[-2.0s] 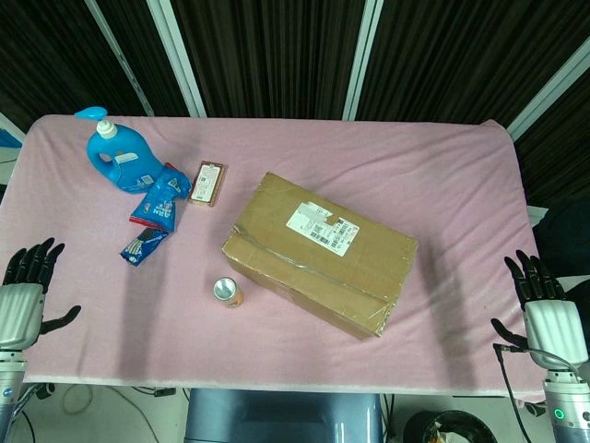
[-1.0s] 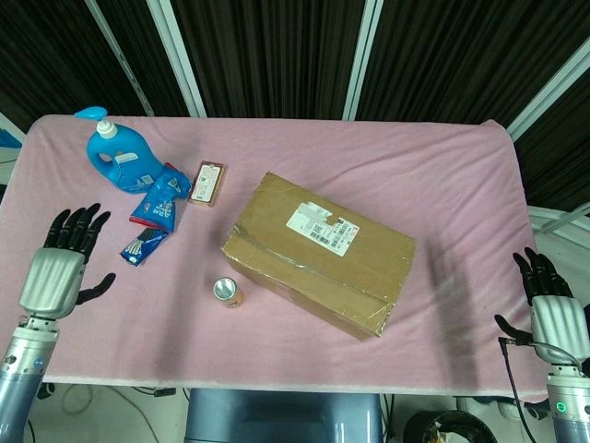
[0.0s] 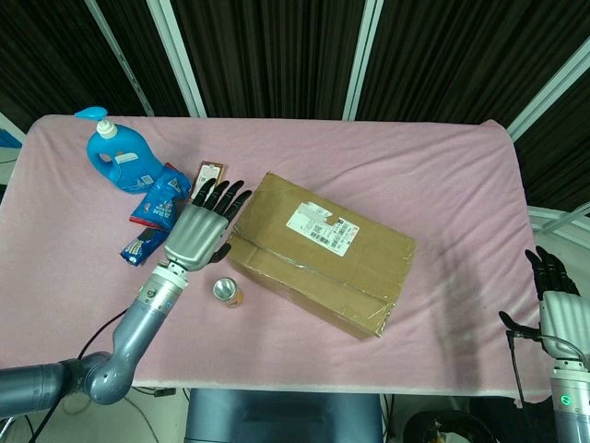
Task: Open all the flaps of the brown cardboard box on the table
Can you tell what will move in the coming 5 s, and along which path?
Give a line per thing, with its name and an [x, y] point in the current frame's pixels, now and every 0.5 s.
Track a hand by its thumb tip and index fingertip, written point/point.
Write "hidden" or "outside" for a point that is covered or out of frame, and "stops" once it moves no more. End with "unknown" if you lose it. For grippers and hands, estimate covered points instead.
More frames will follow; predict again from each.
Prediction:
left five-fingered robot hand: [230, 245]/[250, 192] [252, 243]/[278, 191] [268, 221]/[300, 165] [290, 160]/[317, 107] [282, 139]/[306, 81] [195, 197]/[202, 132] [109, 264]/[99, 202] [102, 279]/[90, 220] [100, 274]/[87, 216] [100, 269]/[83, 209] [99, 269]/[82, 209]
right five-fingered robot hand: [500, 312]/[525, 250] [501, 312]/[530, 250] [503, 311]/[533, 250] [508, 309]/[541, 249] [510, 311]/[542, 251] [511, 308]/[540, 246] [471, 276]/[489, 217] [411, 214]/[388, 192] [374, 229]/[354, 211] [367, 235]/[356, 211] [368, 233]/[357, 213]

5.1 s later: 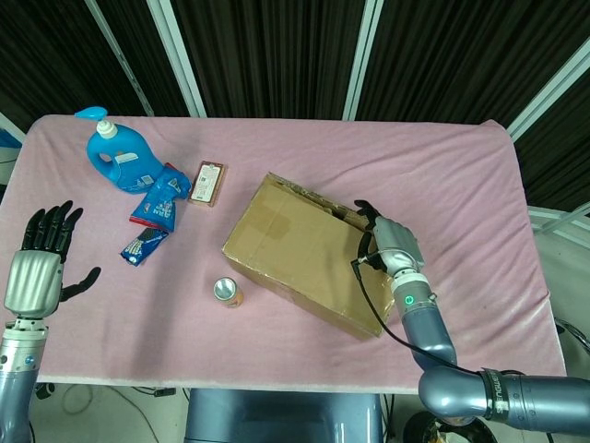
brown cardboard box: [319, 256] [318, 256] [309, 261] [308, 262] [305, 270] [301, 281] stops
left five-fingered robot hand: [99, 269]/[82, 209] [100, 269]/[82, 209] [98, 268]/[80, 208] [98, 268]/[80, 208] [97, 267]/[79, 208] [99, 267]/[83, 208] [104, 269]/[94, 209] [138, 256]/[151, 206] [222, 253]/[254, 231] [287, 277]/[312, 267] [297, 288]/[322, 285]
right five-fingered robot hand: [368, 233]/[358, 213] [356, 228]/[336, 212] [333, 242]/[313, 226] [310, 259]/[291, 241] [298, 282]/[276, 263] [329, 278]/[312, 252] [390, 260]/[403, 194] [508, 283]/[531, 229] [517, 285]/[545, 234] [519, 284]/[550, 235] [520, 284]/[551, 235]

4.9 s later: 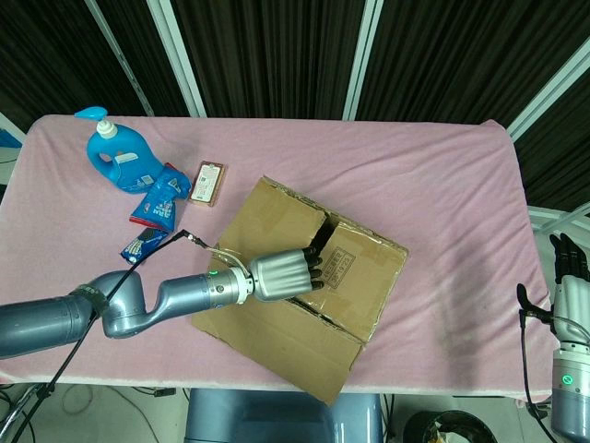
brown cardboard box: [301, 281] [299, 282] [295, 281] [292, 278] [289, 273] [286, 275] [292, 280] stops
left five-fingered robot hand: [297, 288]/[323, 285] [297, 286]/[320, 285] [288, 271]/[311, 267] [264, 251]/[287, 245] [218, 231]/[241, 220] [163, 230]/[185, 212] [122, 247]/[144, 191] [91, 282]/[82, 223] [90, 285]/[77, 227] stops
right five-fingered robot hand: [520, 284]/[551, 235] [519, 284]/[551, 235] [520, 283]/[552, 234] [521, 282]/[552, 233] [523, 281]/[555, 233] [522, 282]/[554, 234] [513, 280]/[539, 229] [453, 240]/[442, 194] [334, 247]/[313, 230] [295, 261]/[276, 253] [303, 262]/[292, 256]

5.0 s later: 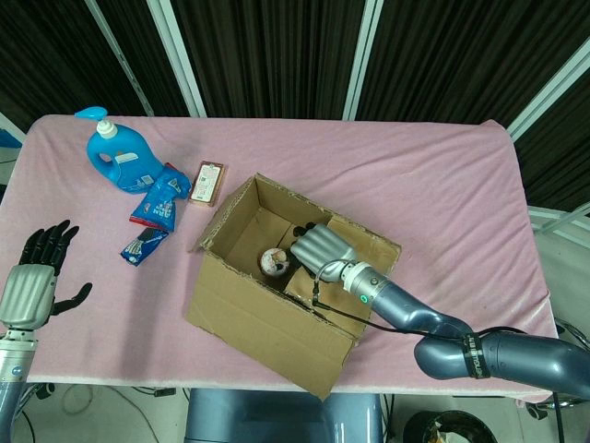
brown cardboard box: [292, 280] [297, 281] [297, 281] [297, 281] [297, 281] [297, 281] [298, 281] [300, 281] [308, 283] [314, 285] [316, 287]
right five-fingered robot hand: [303, 262]/[292, 256] [306, 259]/[295, 252] [313, 247]/[301, 236] [341, 243]/[330, 229] [363, 251]/[351, 235] [382, 255]/[370, 245] [398, 257]/[385, 252] [414, 266]/[404, 253] [447, 277]/[438, 258] [469, 300]/[458, 276] [483, 310]/[471, 257]

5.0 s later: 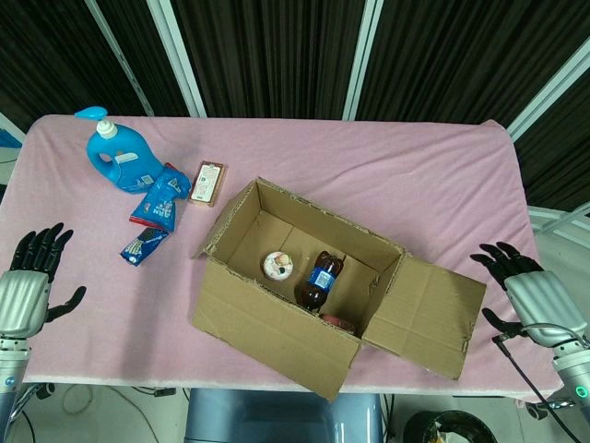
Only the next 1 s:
brown cardboard box: [316, 287] [302, 283] [302, 283]
left five-fingered robot hand: [85, 288]/[72, 231] [86, 290]/[74, 234] [81, 309]/[73, 248]
right five-fingered robot hand: [483, 310]/[471, 257] [491, 307]/[486, 244] [499, 324]/[501, 263]

